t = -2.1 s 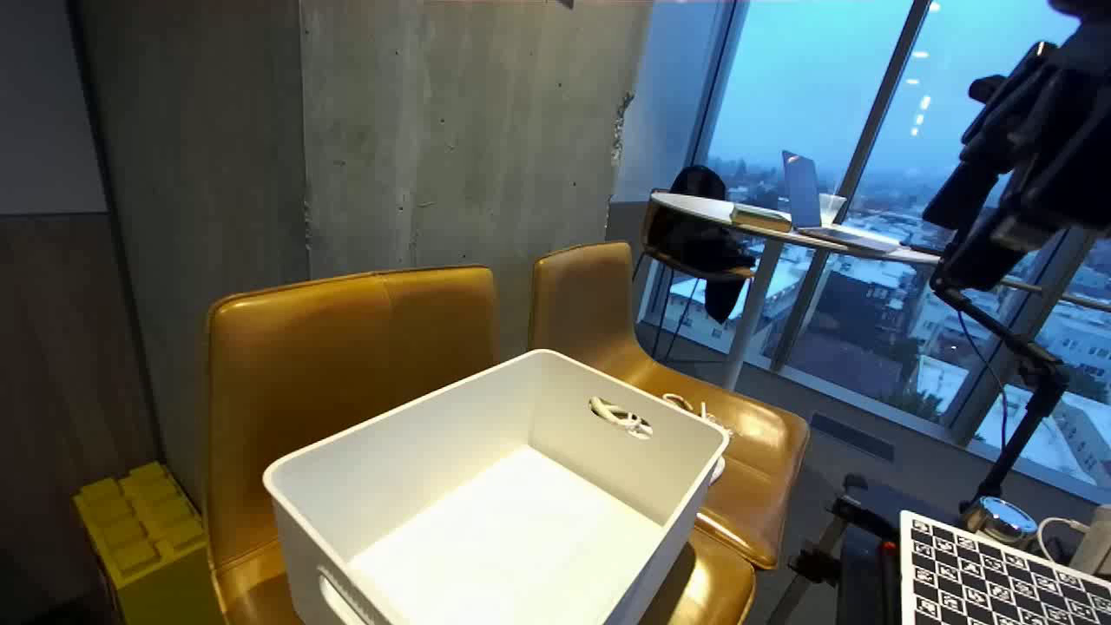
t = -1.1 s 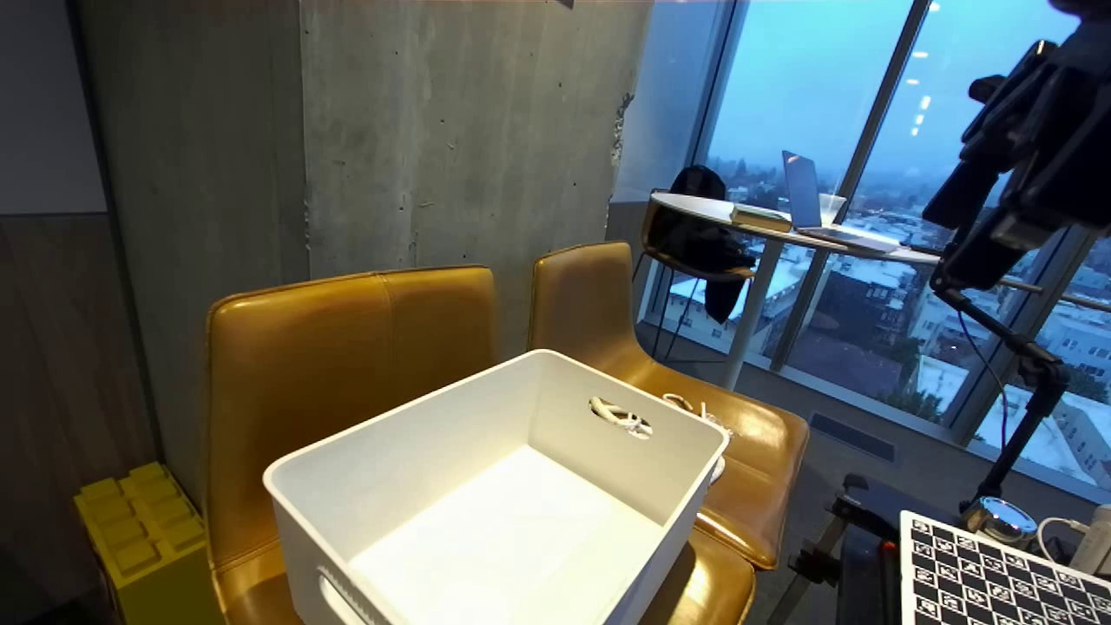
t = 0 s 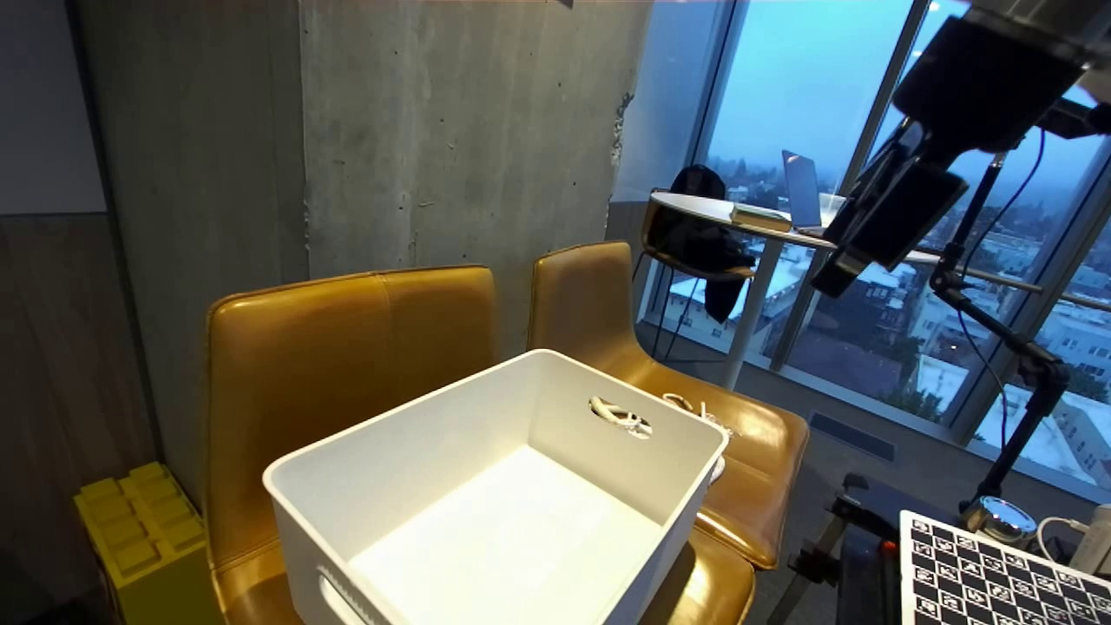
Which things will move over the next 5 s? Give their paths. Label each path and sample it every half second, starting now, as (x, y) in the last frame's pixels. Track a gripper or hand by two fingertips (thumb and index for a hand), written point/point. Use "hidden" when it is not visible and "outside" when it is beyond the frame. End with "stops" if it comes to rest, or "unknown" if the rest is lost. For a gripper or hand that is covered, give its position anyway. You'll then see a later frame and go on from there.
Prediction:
gripper: (832, 241)/(823, 287) (800, 284)/(779, 318) (762, 351)/(746, 384) (729, 414)/(716, 450) (717, 431)/(705, 467) (715, 435)/(701, 470) (713, 445)/(698, 480) (728, 466)/(715, 504) (733, 466)/(719, 503) (733, 473)/(726, 491) (729, 481)/(729, 481)

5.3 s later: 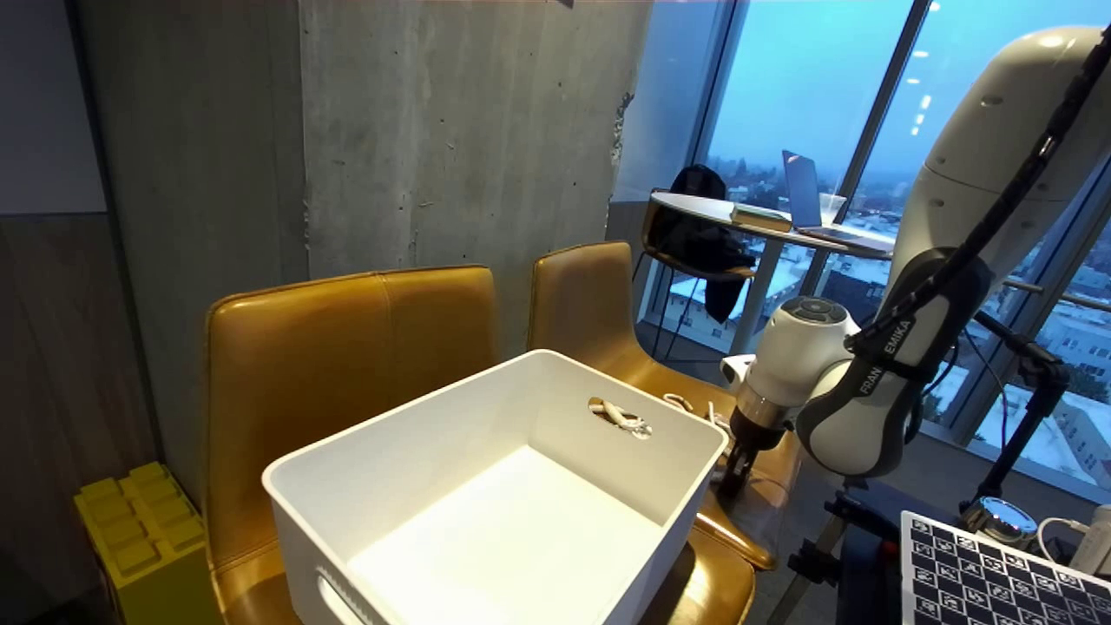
white braided rope: (684, 465) (684, 469) (687, 474) (697, 480) (704, 481) (708, 479) (708, 479) (708, 479) (710, 478) (711, 476) (718, 472)
gripper: (728, 479)/(728, 480) (715, 463)/(716, 488) (704, 458)/(720, 506) (685, 466)/(710, 515) (702, 480)/(733, 530) (715, 444)/(750, 490) (717, 423)/(740, 468) (714, 439)/(713, 487) (735, 464)/(717, 508) (752, 464)/(726, 499) (749, 467)/(732, 485)

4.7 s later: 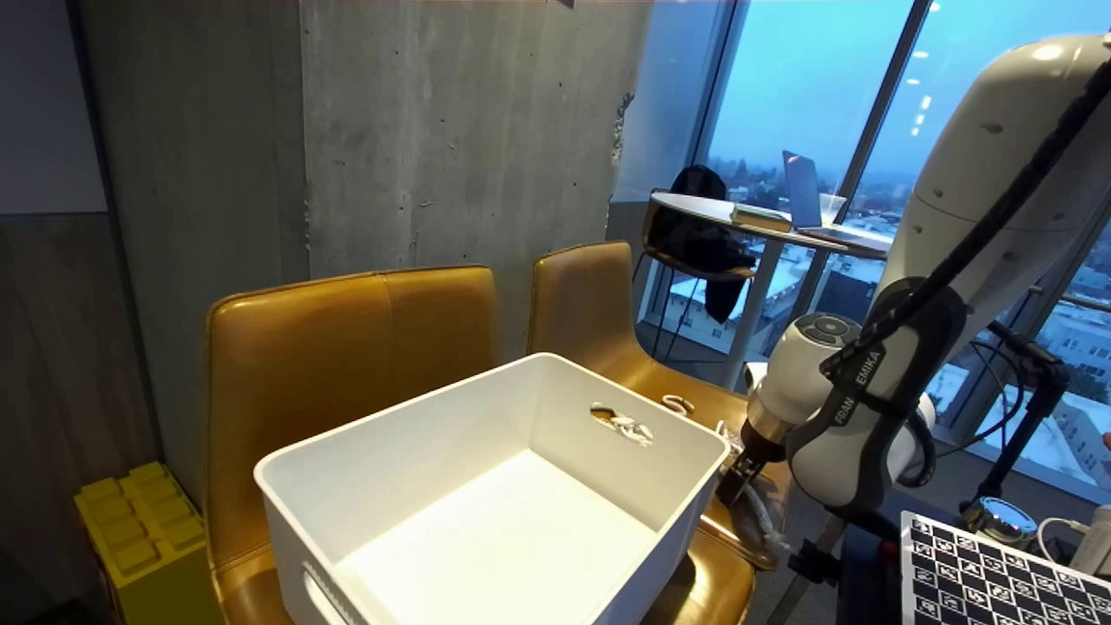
gripper: (754, 467)/(729, 496) (747, 468)/(738, 478) (743, 466)/(743, 466) (696, 391)/(696, 391) (693, 322)/(687, 327) (762, 380)/(746, 402) (784, 408)/(767, 437) (770, 449)/(754, 481) (747, 463)/(734, 490) (742, 468)/(737, 476) (735, 467)/(735, 467)

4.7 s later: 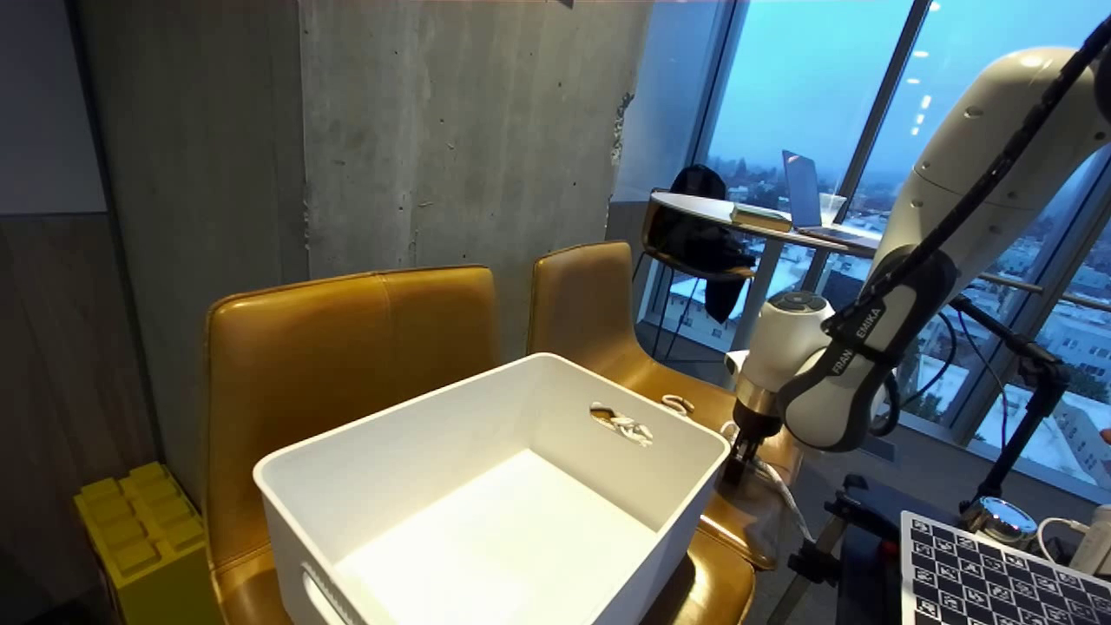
white braided rope: (726, 462) (719, 457) (693, 444) (683, 425) (676, 394) (669, 365) (667, 339) (665, 226) (581, 226) (565, 275) (599, 248)
thin white cord: (687, 432) (685, 432) (673, 424) (656, 418) (651, 414) (647, 411) (642, 411) (632, 417) stops
gripper: (739, 470)/(738, 471) (727, 464)/(727, 464) (698, 427)/(698, 427) (696, 402)/(696, 402) (704, 364)/(704, 364) (711, 247)/(711, 247) (712, 200)/(712, 200) (704, 13)/(704, 13) outside outside outside

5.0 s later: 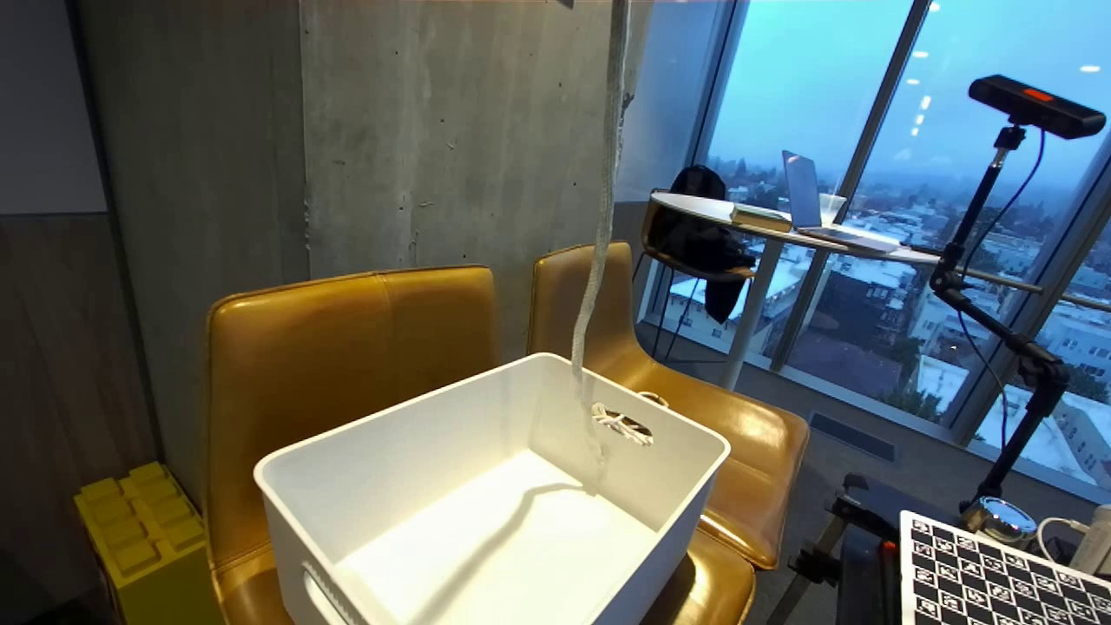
white braided rope: (599, 248) (511, 344) (448, 559) stops
person's hand: outside outside outside outside outside (1106, 413)/(1090, 420) (1106, 428)/(1091, 436) (1106, 443)/(1092, 451) outside outside outside
gripper: outside (671, 25)/(670, 26) (692, 109)/(685, 131) (712, 245)/(709, 287) (709, 343)/(721, 387) (689, 402)/(710, 444) (682, 439)/(703, 479) (670, 453)/(692, 492) (669, 465)/(691, 503) (671, 468)/(679, 484) (678, 477)/(678, 477)

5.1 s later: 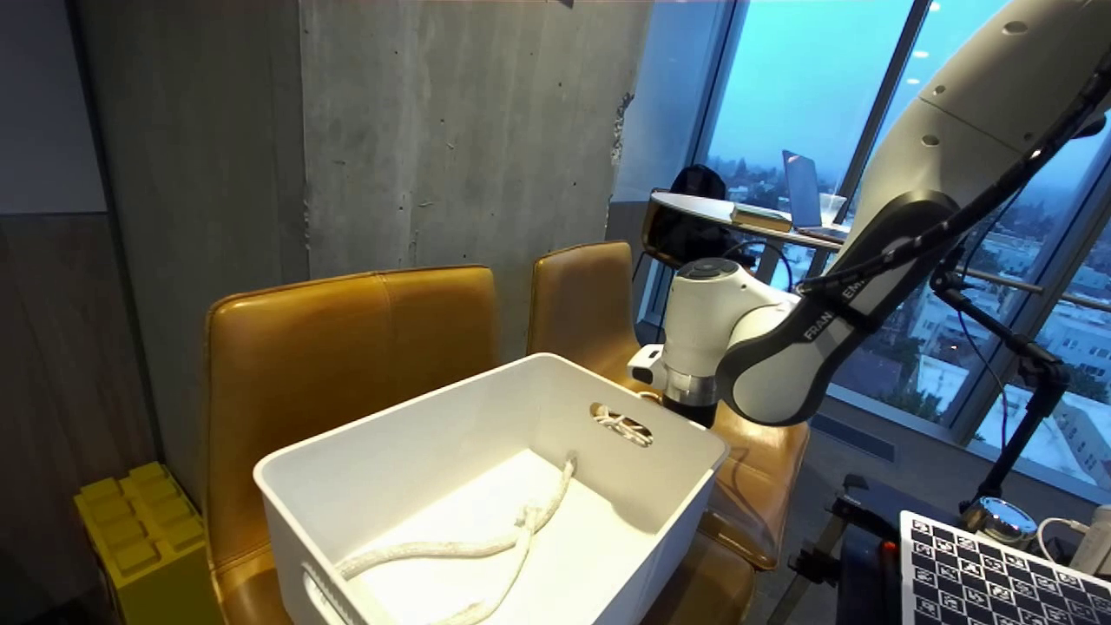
thick cream rope: (635, 437) (639, 401) (637, 301) (626, 218) (611, 241) (597, 272) (578, 332) (558, 413) (554, 480) (552, 507) (552, 507)
person's hand: outside outside outside outside outside outside outside outside outside (1104, 375)/(1094, 394) (1092, 394)/(1075, 393)
gripper: (678, 478)/(678, 478) (661, 385)/(661, 385) (647, 238)/(647, 238) (628, 43)/(628, 43) outside (605, 114)/(605, 114) (604, 221)/(604, 221) (616, 248)/(629, 272) (650, 278)/(677, 328) (686, 312)/(699, 356) (687, 344)/(681, 379)

